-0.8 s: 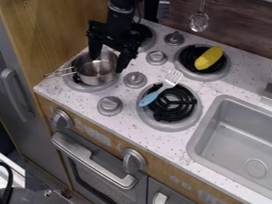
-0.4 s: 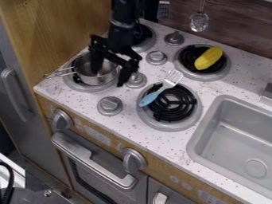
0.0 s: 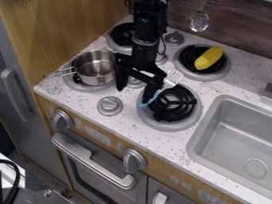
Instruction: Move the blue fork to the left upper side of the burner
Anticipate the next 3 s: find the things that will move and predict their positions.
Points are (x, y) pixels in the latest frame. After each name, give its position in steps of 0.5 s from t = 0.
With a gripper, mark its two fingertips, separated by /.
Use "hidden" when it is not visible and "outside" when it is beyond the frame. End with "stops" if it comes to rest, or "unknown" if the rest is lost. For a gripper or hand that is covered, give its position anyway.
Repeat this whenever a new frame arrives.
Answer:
spatula with blue handle: (162, 88) (162, 88) (157, 84) (166, 52) (149, 35) (130, 29) (130, 28)
black robot gripper: (119, 90)/(144, 103) (129, 101)/(153, 111) (132, 106)/(145, 111) (145, 77)/(153, 80) (134, 60)/(142, 62) (118, 53)/(128, 54) (113, 54)/(133, 57)

